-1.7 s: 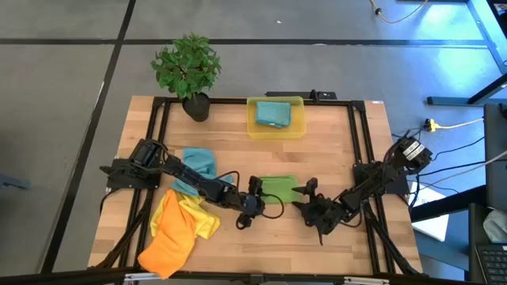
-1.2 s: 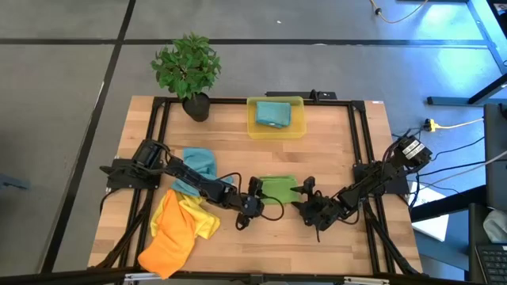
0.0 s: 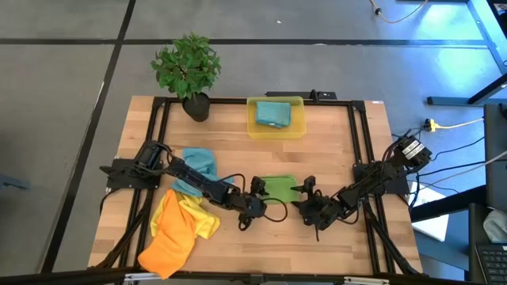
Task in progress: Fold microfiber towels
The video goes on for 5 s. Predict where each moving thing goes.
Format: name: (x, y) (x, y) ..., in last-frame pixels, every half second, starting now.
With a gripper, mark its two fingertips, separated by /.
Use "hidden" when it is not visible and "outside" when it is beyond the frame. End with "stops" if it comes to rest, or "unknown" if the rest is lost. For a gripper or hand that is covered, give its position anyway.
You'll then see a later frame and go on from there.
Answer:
green microfiber towel: (279, 188) (279, 188) (279, 188) (278, 188) (278, 188) (279, 188) (280, 189) (282, 193) (282, 193) (281, 181) (279, 168)
robot's left gripper: (269, 194)/(264, 206) (268, 190)/(263, 201) (264, 188)/(260, 198) (263, 192)/(260, 198) (262, 196)/(262, 196) (263, 197)/(263, 197) (266, 200)/(266, 200) (269, 201)/(269, 201) (268, 200)/(268, 200) (267, 198)/(267, 198) (264, 179)/(264, 179)
robot's right gripper: (293, 200)/(292, 188) (293, 200)/(292, 188) (293, 201)/(292, 188) (292, 201)/(292, 188) (289, 211)/(288, 197) (291, 210)/(290, 196) (290, 206)/(289, 193) (293, 204)/(292, 191) (293, 202)/(293, 195) (294, 196)/(293, 195) (292, 178)/(292, 178)

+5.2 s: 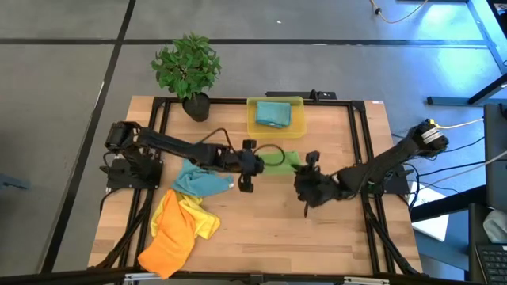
green microfiber towel: (279, 162) (277, 131) (276, 109) (275, 101) (275, 102) (275, 108) (276, 114) (276, 121) (276, 127) stops
robot's left gripper: (264, 166)/(264, 166) (262, 128)/(262, 128) (261, 101)/(261, 101) (260, 94)/(260, 94) (259, 87)/(259, 87) (261, 101)/(261, 101) (263, 116)/(263, 116) (265, 124)/(265, 124) (264, 128)/(263, 133) (262, 131)/(261, 137) (268, 166)/(266, 172)
robot's right gripper: (292, 167)/(292, 166) (289, 130)/(290, 129) (289, 106)/(289, 105) (288, 99)/(288, 98) (287, 91)/(287, 91) (287, 104)/(287, 103) (287, 118)/(287, 118) (289, 125)/(289, 125) (289, 136)/(289, 128) (292, 138)/(291, 129) (286, 152)/(283, 144)

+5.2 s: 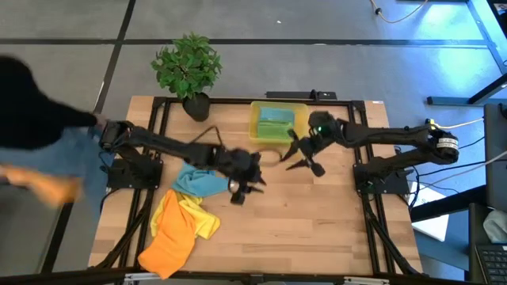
robot's left gripper: (266, 186)/(263, 192) (251, 214)/(249, 220) (239, 199)/(237, 205) (229, 200)/(229, 207) (215, 193)/(214, 201) (197, 159)/(197, 166) (191, 144)/(192, 151) (197, 150)/(199, 155) (196, 145)/(198, 150) stops
robot's right gripper: (286, 170)/(281, 162) (288, 195)/(284, 188) (286, 192)/(282, 185) (288, 201)/(284, 194) stops

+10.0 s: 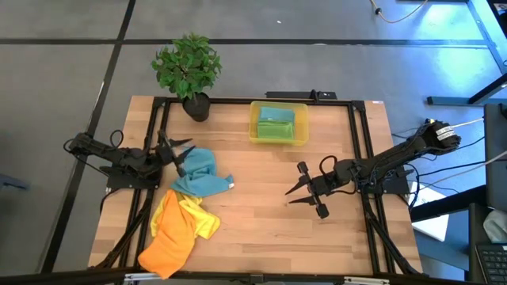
robot's left gripper: (193, 140)/(196, 146) (195, 143)/(197, 148) (179, 169)/(177, 177) (177, 160)/(174, 167) (202, 161)/(200, 167) (214, 173)/(213, 179) (220, 183)/(220, 189) (220, 185)/(221, 194) (203, 181)/(205, 189) (196, 183)/(199, 192) (195, 181)/(199, 191)

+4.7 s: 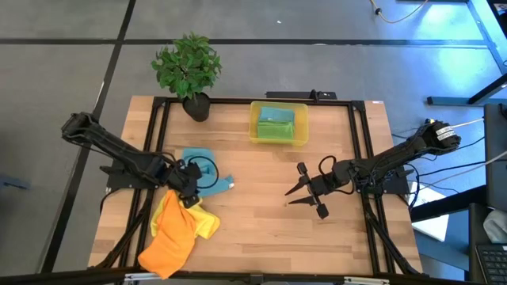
blue towel with white tag: (200, 173) (200, 173) (200, 173) (200, 173) (200, 173) (202, 173) (210, 175) (231, 183) (237, 187) (242, 182) (242, 183)
robot's left gripper: (196, 183)/(199, 193) (196, 178)/(200, 187) (198, 178)/(203, 188) (200, 179)/(204, 188) (190, 174)/(194, 184) (193, 183)/(196, 192) (206, 187)/(206, 188) (228, 183)/(228, 183) (234, 178)/(234, 178) (237, 173)/(237, 173) (237, 172)/(237, 172)
robot's right gripper: (288, 203)/(285, 196) (288, 203)/(285, 196) (288, 203)/(285, 196) (288, 203)/(285, 196) (288, 203)/(285, 196) (288, 203)/(285, 196) (288, 203)/(285, 195) (288, 203)/(285, 195) (289, 200)/(286, 192) (280, 196)/(278, 188) (275, 207)/(273, 200)

